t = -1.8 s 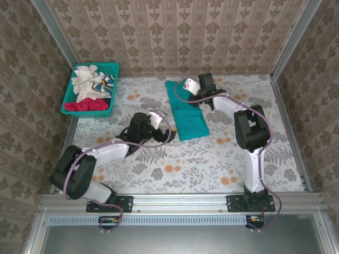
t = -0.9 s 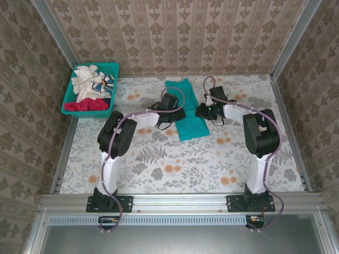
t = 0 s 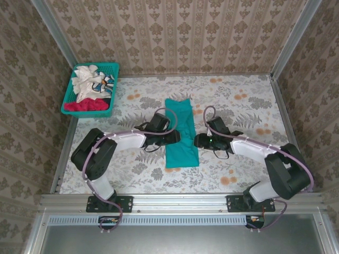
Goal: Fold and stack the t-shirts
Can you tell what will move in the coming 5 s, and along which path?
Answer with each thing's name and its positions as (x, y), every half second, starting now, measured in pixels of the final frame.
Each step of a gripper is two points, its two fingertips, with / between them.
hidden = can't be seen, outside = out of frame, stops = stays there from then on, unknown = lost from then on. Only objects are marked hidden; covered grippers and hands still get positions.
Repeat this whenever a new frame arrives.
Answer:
teal t-shirt: (181, 134) (181, 134) (181, 134) (181, 134) (183, 138) (184, 138) (184, 131) (184, 124) (181, 121) (179, 119) (179, 119)
robot's left gripper: (169, 140)/(178, 138) (139, 130)/(154, 125) (130, 138)/(145, 133) (133, 138)/(148, 132) (159, 127)/(167, 123) (169, 128)/(170, 127) stops
robot's right gripper: (196, 142)/(204, 144) (178, 156)/(184, 140) (183, 167)/(181, 158) (181, 161)/(181, 161) (184, 164)/(184, 164) (186, 165)/(186, 164) (184, 139)/(184, 139) (182, 113)/(182, 113) (177, 110)/(177, 110) (174, 108)/(174, 107) (175, 111)/(181, 97)

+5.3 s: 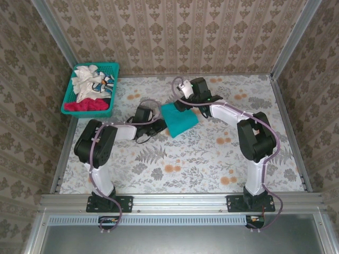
teal t-shirt: (179, 119) (181, 120) (183, 122) (183, 123) (183, 123) (182, 123) (189, 123) (200, 123) (208, 121) (228, 117) (247, 113)
robot's left gripper: (163, 128)/(166, 126) (157, 122)/(166, 118) (161, 121)/(171, 117) (171, 115)/(175, 113) (170, 120)/(175, 118) (164, 119)/(177, 116) (181, 126)/(187, 124) (170, 131)/(183, 129) (154, 125)/(169, 131) (153, 125)/(169, 132) (147, 120)/(164, 127)
robot's right gripper: (177, 102)/(188, 93) (187, 116)/(193, 115) (191, 124)/(201, 125) (195, 111)/(199, 112) (193, 113)/(201, 115) (200, 112)/(217, 115) (204, 114)/(221, 115) (204, 115)/(221, 117) (182, 125)/(192, 123) (208, 124)/(212, 122) (237, 116)/(242, 115)

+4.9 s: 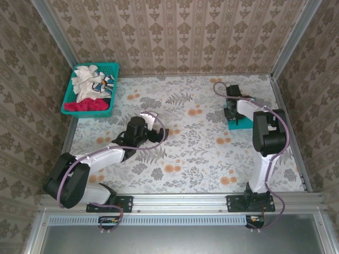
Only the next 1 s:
teal t-shirt: (244, 114) (251, 113) (251, 113)
robot's left gripper: (150, 121)/(166, 128) (123, 119)/(141, 122) (99, 121)/(119, 119)
robot's right gripper: (232, 117)/(237, 116) (235, 113)/(248, 111) (225, 112)/(243, 113)

